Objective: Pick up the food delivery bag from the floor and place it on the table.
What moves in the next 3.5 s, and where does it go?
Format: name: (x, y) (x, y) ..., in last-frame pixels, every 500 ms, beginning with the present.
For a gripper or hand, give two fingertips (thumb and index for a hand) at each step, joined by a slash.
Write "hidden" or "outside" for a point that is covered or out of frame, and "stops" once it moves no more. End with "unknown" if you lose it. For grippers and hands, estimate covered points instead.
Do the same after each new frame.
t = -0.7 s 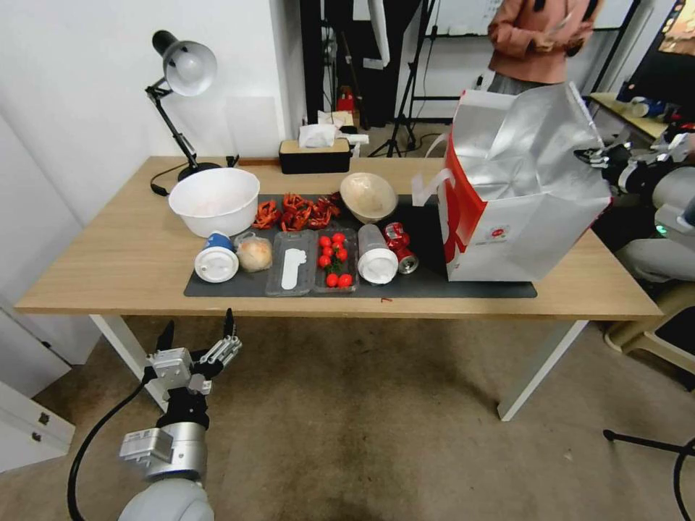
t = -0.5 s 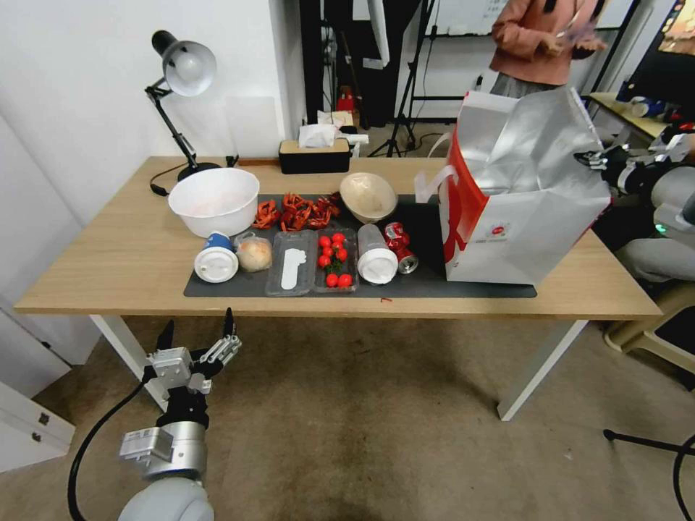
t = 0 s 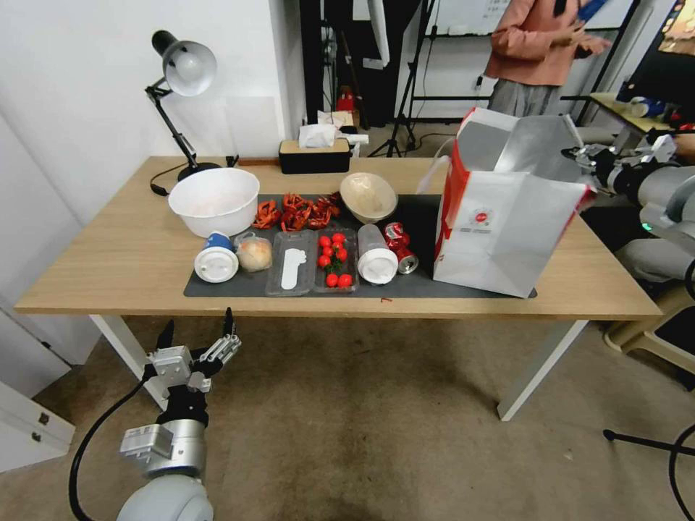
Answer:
hand on the left: (579, 27)/(586, 35) (573, 33)/(580, 40) (568, 39)/(575, 45) (558, 40)/(565, 46) (549, 36)/(555, 41) (542, 29)/(548, 36) (543, 33)/(549, 39) (544, 39)/(551, 44)
hand on the right: (594, 38)/(609, 43) (593, 40)/(595, 46) (591, 42)/(582, 48) (583, 41)/(572, 50) (573, 39)/(561, 49) (566, 39)/(553, 48) (569, 42)/(558, 50) (572, 43)/(561, 52)
robot's left gripper: (175, 320)/(230, 308) (175, 319)/(230, 307) (174, 318)/(229, 305) (175, 315)/(231, 302) (172, 313)/(229, 302) (185, 317)/(241, 309) (199, 321)/(253, 318) (200, 321)/(254, 318)
robot's right gripper: (575, 165)/(566, 151) (587, 169)/(561, 138) (626, 129)/(578, 108) (596, 121)/(533, 128) (560, 194)/(501, 204) (539, 291)/(485, 295) (533, 316)/(481, 320) (528, 321)/(476, 324)

